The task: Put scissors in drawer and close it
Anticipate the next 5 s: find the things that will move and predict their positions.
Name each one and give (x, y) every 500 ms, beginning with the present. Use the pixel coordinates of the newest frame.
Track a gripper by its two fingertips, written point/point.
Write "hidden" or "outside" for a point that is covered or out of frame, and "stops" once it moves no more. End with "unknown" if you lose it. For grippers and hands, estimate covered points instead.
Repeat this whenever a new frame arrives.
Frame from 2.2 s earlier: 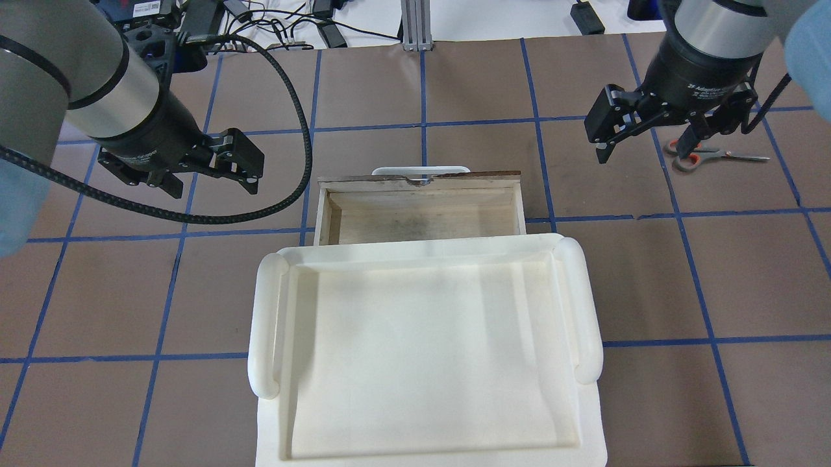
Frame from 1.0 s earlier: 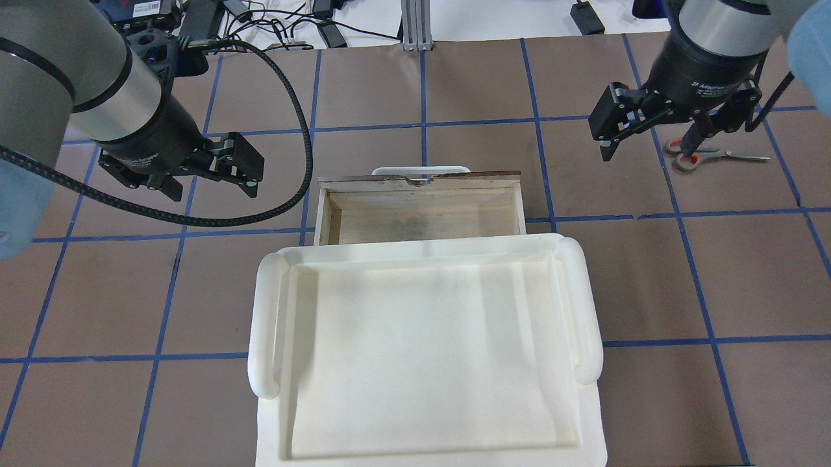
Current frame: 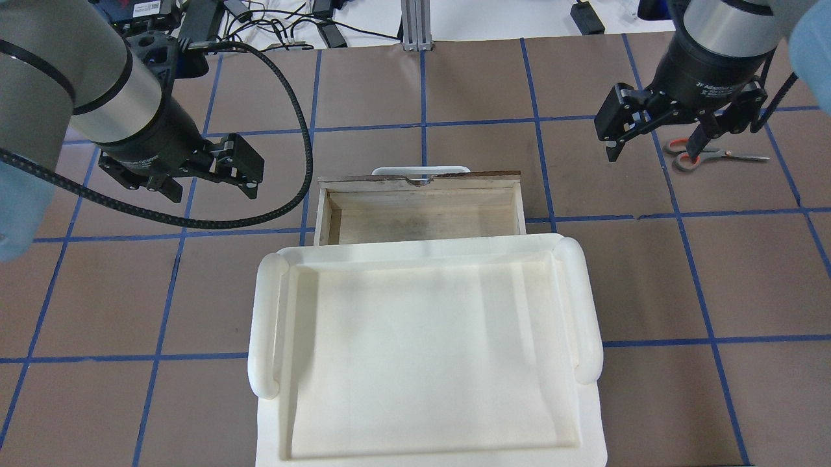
right gripper: (613, 161)/(692, 156) (634, 161)/(711, 150) (712, 155)/(770, 126) (732, 154)/(764, 132) (741, 157)/(764, 150) (751, 162)/(774, 158) (742, 165)/(766, 163) (726, 169)/(751, 167) (720, 170)/(745, 169) (716, 169)/(739, 167) (714, 165)/(732, 162)

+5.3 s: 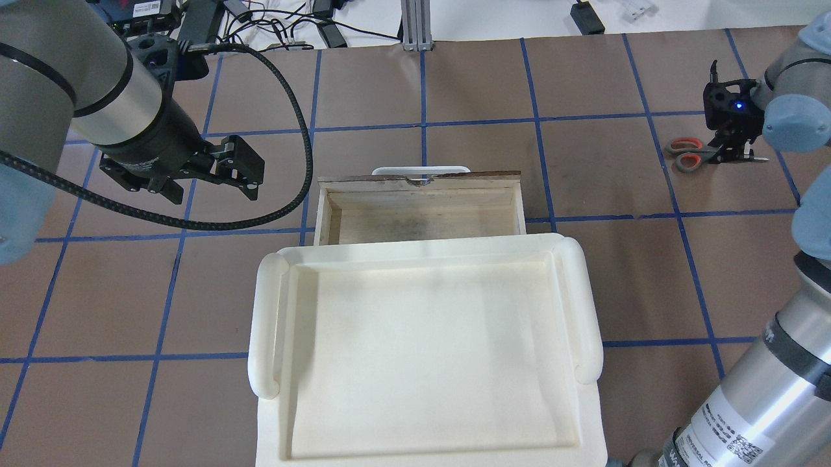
scissors with orange and grey handles: (713, 154) (701, 138) (690, 122) (678, 105) (582, 118) (501, 151) (452, 187) (430, 209) (427, 219) (426, 221) (423, 230)
right gripper: (713, 162)/(727, 158) (701, 146)/(714, 141) (690, 130)/(701, 124) (678, 114)/(688, 107) (583, 126)/(591, 118) (504, 157)/(508, 147) (451, 194)/(451, 183) (424, 217)/(424, 206) (421, 228)/(421, 216) (419, 233)/(419, 220) (413, 237)/(417, 224)

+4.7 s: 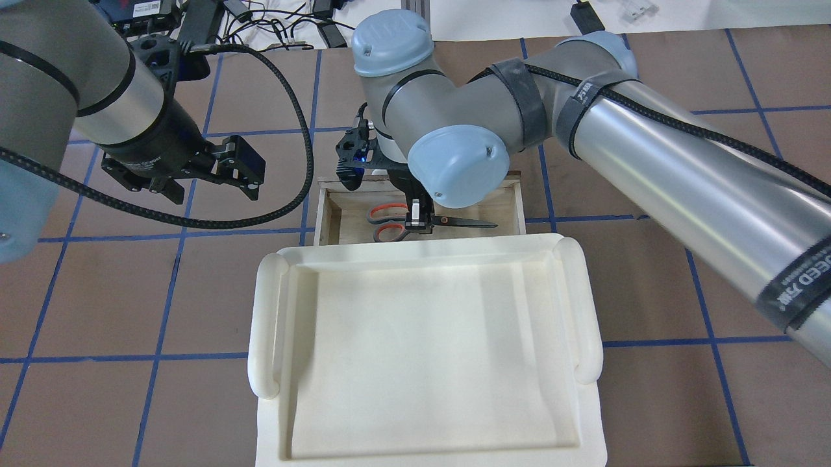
left gripper: (182, 204)/(256, 200) (181, 204)/(256, 200) (180, 204)/(255, 200) (179, 204)/(254, 200) (179, 204)/(254, 200) (179, 204)/(254, 200) (180, 204)/(255, 200) (202, 192)/(273, 187) (248, 165)/(313, 157) (295, 137)/(353, 128) (336, 146)/(390, 134)
right gripper: (418, 233)/(418, 221) (410, 234)/(417, 220) (442, 186)/(479, 157) (496, 149)/(557, 115) (548, 138)/(618, 118) (582, 132)/(658, 120) stops

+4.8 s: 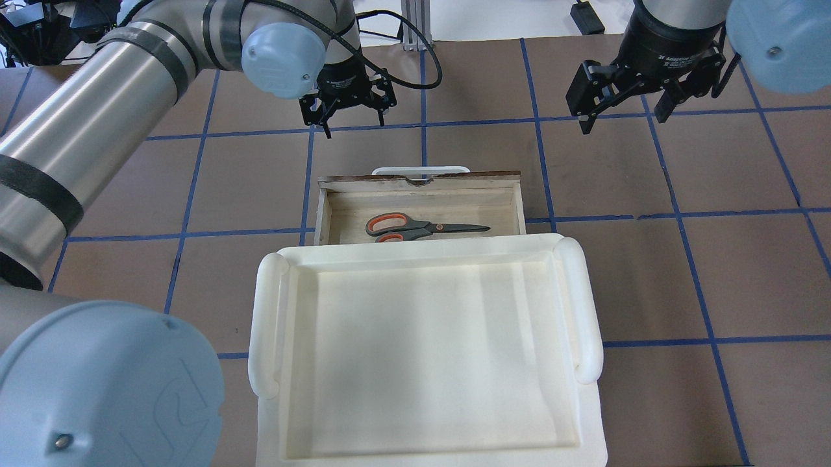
scissors with orange and grey handles: (422, 230) (422, 230) (422, 230) (422, 230) (422, 231) (419, 237) (417, 246) hidden hidden hidden hidden
wooden drawer with white handle: (421, 218) (421, 218) (421, 218) (421, 218) (420, 219) (418, 225) (415, 238) (414, 251) (414, 262) (415, 270) (417, 282)
left gripper: (328, 137)/(383, 127) (347, 157)/(399, 143) (352, 174)/(404, 161) (350, 177)/(403, 166) (346, 180)/(401, 168) (344, 189)/(398, 175) (339, 202)/(394, 188) (334, 217)/(390, 203) (332, 229)/(388, 214) (331, 236)/(388, 220) (325, 246)/(386, 233)

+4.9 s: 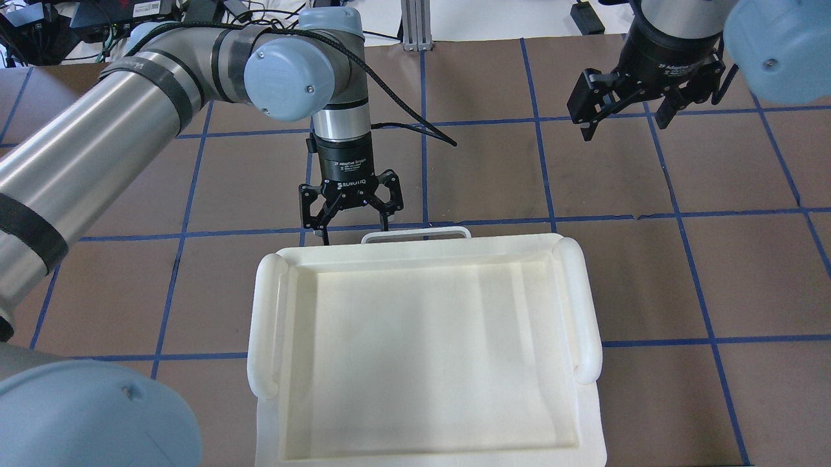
left gripper: (326, 245)/(386, 232) (322, 251)/(384, 241) (322, 252)/(384, 242) (319, 257)/(386, 246) (306, 238)/(371, 228) (293, 219)/(356, 209) (262, 193)/(326, 185) (207, 158)/(277, 153) (168, 139)/(244, 137) (161, 156)/(239, 154) (162, 158)/(240, 157)
right gripper: (587, 140)/(662, 128) (585, 135)/(660, 125) (589, 129)/(665, 118) (598, 125)/(678, 112) (599, 127)/(678, 114) (600, 129)/(678, 117) (600, 132)/(678, 119) (598, 146)/(677, 135) (597, 157)/(676, 147) (596, 163)/(674, 153) (596, 165)/(674, 154)

